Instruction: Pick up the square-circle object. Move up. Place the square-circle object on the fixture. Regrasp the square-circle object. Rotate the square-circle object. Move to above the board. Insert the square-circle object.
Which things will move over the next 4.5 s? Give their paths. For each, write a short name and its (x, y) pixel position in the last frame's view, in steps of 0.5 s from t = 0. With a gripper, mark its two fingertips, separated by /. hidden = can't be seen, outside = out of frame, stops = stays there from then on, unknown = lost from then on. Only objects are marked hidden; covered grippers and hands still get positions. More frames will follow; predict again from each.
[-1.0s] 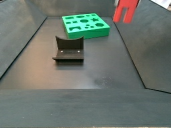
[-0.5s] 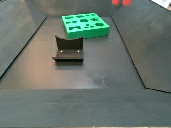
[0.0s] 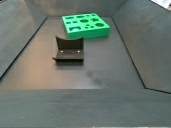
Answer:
red square-circle peg: hidden hidden hidden hidden (93, 0) (93, 2) (93, 5) (91, 7) (92, 8) (95, 11)
gripper: outside outside outside outside outside outside (90, 4)/(95, 3) (88, 7)/(93, 6) (88, 7)/(93, 7) (92, 12)/(98, 11)

